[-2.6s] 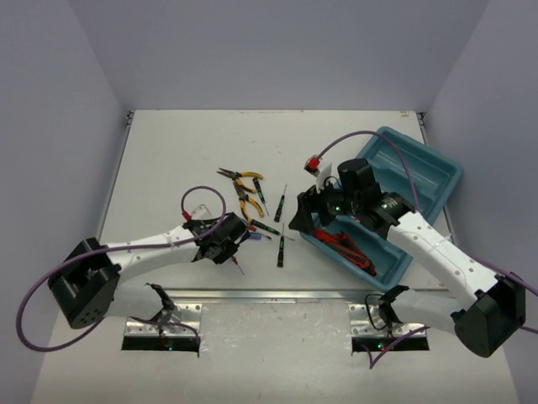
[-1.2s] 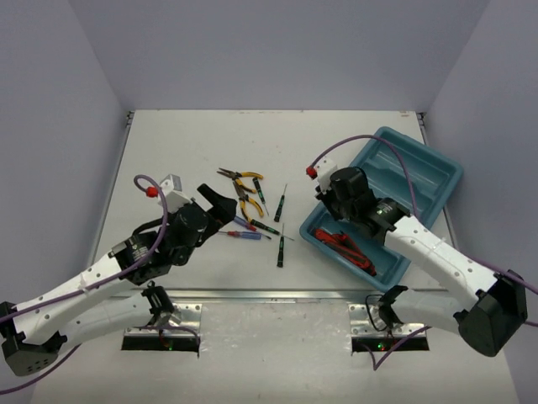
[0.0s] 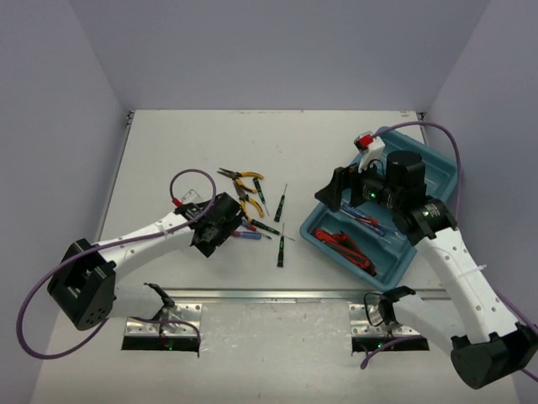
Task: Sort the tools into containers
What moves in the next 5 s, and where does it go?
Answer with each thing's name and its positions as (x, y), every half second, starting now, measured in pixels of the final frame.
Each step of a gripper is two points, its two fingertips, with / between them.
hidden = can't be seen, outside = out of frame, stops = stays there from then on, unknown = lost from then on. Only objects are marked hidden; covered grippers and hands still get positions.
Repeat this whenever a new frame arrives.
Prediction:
blue and red screwdriver: (238, 234) (238, 234) (237, 236) (241, 244) (262, 235) (279, 230) (364, 221) (370, 221) stops
blue and red screwdriver: (251, 228) (252, 228) (256, 227) (256, 227) (256, 227) (256, 227) (256, 227) (256, 227) (256, 227) (251, 233) (241, 246)
robot's left gripper: (215, 245)/(235, 227) (232, 240)/(245, 228) (235, 241)/(242, 234) (239, 245)/(241, 243) (264, 233)/(266, 232) (246, 224)/(266, 212) (209, 230)/(233, 214) (212, 233)/(237, 218) (222, 235)/(243, 219) (225, 231)/(240, 217) (227, 232)/(229, 230)
robot's right gripper: (317, 194)/(340, 184) (307, 209)/(324, 204) (310, 211)/(328, 204) (291, 233)/(305, 223) (260, 248)/(269, 241) (285, 234)/(287, 232) (373, 206)/(376, 203) (364, 214)/(390, 197) (353, 191)/(385, 189) (325, 210)/(348, 206) (318, 220)/(336, 214)

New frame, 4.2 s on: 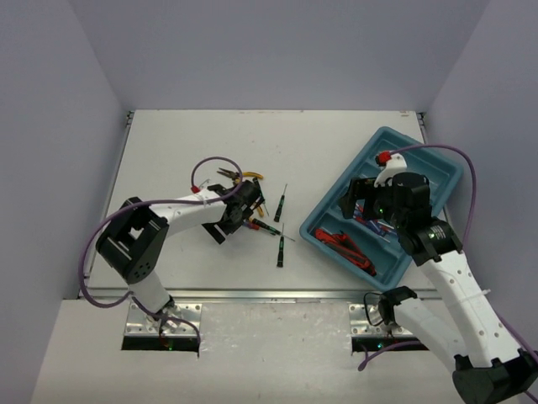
blue and red screwdriver: (256, 227) (249, 236) (247, 245) (266, 239) (273, 238) hidden (364, 212) stops
robot's left gripper: (223, 235)/(241, 220) (232, 226)/(235, 222) (225, 235)/(227, 233) (261, 216)/(263, 215) (250, 214)/(269, 206) (214, 211)/(240, 201) (214, 218)/(241, 211) (213, 223)/(241, 215) (197, 206)/(227, 199) (159, 198)/(192, 189) (159, 196)/(190, 186)
robot's right gripper: (339, 201)/(367, 198) (323, 215)/(344, 210) (300, 237)/(314, 229) (262, 246)/(275, 240) (270, 229)/(273, 227) (361, 211)/(365, 208) (364, 218)/(385, 198) (361, 183)/(394, 173) (362, 196)/(395, 194) (359, 211)/(391, 209) (342, 218)/(368, 217)

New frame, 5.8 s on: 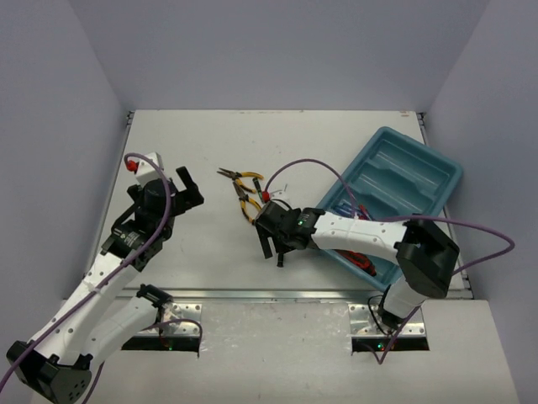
black and green precision screwdriver: (281, 246) (281, 246) hidden hidden (383, 190) (387, 193) (390, 194) (390, 194) (390, 194) hidden hidden
black and green precision screwdriver: hidden (258, 235) (247, 236) (246, 236) (245, 237) (245, 237) (245, 237) (245, 237) (253, 219) (275, 180) (291, 166)
black and green precision screwdriver: (281, 204) (281, 200) (282, 201) (296, 209) (308, 214) stops
robot's left gripper: (163, 195)/(194, 185) (164, 195)/(195, 186) (164, 195)/(195, 186) (165, 195)/(196, 187) (168, 195)/(199, 188) (191, 200)/(221, 196) (231, 235)/(255, 237) (242, 241)/(242, 241) (253, 217)/(254, 217) (285, 184)/(285, 184) (266, 173)/(288, 169)
robot's right gripper: (269, 250)/(293, 242) (280, 259)/(282, 258) (279, 247)/(280, 246) (351, 170)/(353, 169) (390, 184)/(394, 180) (372, 168)/(396, 150) (320, 159)/(346, 147) (315, 172)/(338, 163) (300, 185)/(314, 178) (278, 210)/(283, 203) (288, 191)/(290, 189)

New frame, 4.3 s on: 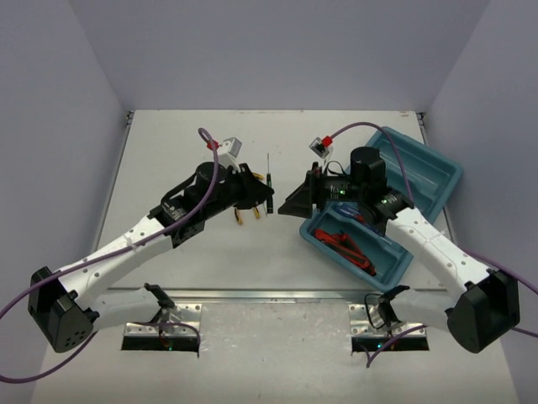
black and green precision screwdriver: (269, 184) (286, 170) (349, 184) (386, 196) stops
robot's left gripper: (271, 190)/(272, 190) (290, 184)/(294, 184) (205, 166)/(231, 154) (206, 185)/(234, 179) (207, 185)/(235, 181) (236, 200)/(263, 196) (283, 188)/(303, 185) (298, 191)/(317, 190) (303, 199)/(317, 200) (307, 202)/(310, 202) (305, 201)/(305, 201)
robot's right gripper: (280, 209)/(286, 201) (277, 206)/(277, 205) (341, 186)/(344, 184) (400, 186)/(403, 184) (394, 196)/(414, 182) (362, 142)/(392, 136) (330, 167)/(355, 162) (327, 166)/(352, 161) stops

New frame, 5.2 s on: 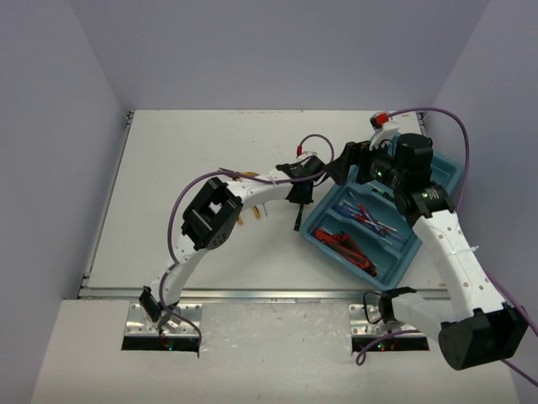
black and green precision screwdriver: (300, 211) (292, 214) (284, 221) (289, 221) (292, 221) (294, 222) (285, 223) (265, 222) (264, 207) (274, 174) (313, 186)
robot's left gripper: (300, 200)/(301, 200) (289, 201)/(294, 202) (280, 207)/(285, 208) (280, 204)/(286, 205) (285, 213)/(291, 214) (291, 215)/(296, 215) (291, 213)/(292, 213) (264, 213)/(265, 213) (264, 197)/(265, 197) (272, 162)/(272, 162) (269, 173)/(287, 168)
robot's right gripper: (326, 166)/(350, 160) (325, 167)/(349, 161) (324, 168)/(347, 161) (323, 169)/(346, 162) (322, 169)/(345, 163) (322, 170)/(344, 163) (321, 171)/(343, 163) (312, 173)/(328, 166) (301, 187)/(314, 180) (271, 204)/(283, 198) (275, 188)/(276, 188)

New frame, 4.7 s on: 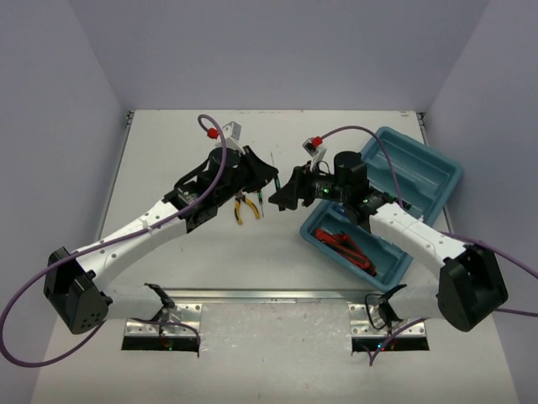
black and green precision screwdriver: (277, 182) (337, 189) (389, 196) (386, 197) (386, 197) (386, 197) (386, 197) hidden hidden hidden (386, 197)
black and green precision screwdriver: (260, 197) (260, 197) (260, 197) (260, 197) (260, 197) (262, 197) (267, 196) (290, 182) (325, 185) (360, 188) (388, 191)
robot's left gripper: (275, 169)/(275, 169) (246, 165)/(273, 157) (222, 167)/(248, 155) (240, 178)/(268, 173) (258, 188)/(273, 188) (259, 198)/(269, 198) (267, 198)/(268, 198) (292, 182)/(293, 182) (307, 186)/(309, 186) (254, 182)/(281, 179) (221, 199)/(250, 193)
robot's right gripper: (269, 199)/(279, 194) (306, 167)/(308, 166) (388, 194)/(389, 193) (383, 192)/(403, 180) (349, 149)/(374, 146) (329, 162)/(343, 162) (321, 164)/(335, 162) (297, 177)/(308, 179) (299, 168)/(300, 168) (365, 144)/(368, 143) (372, 180)/(384, 169)

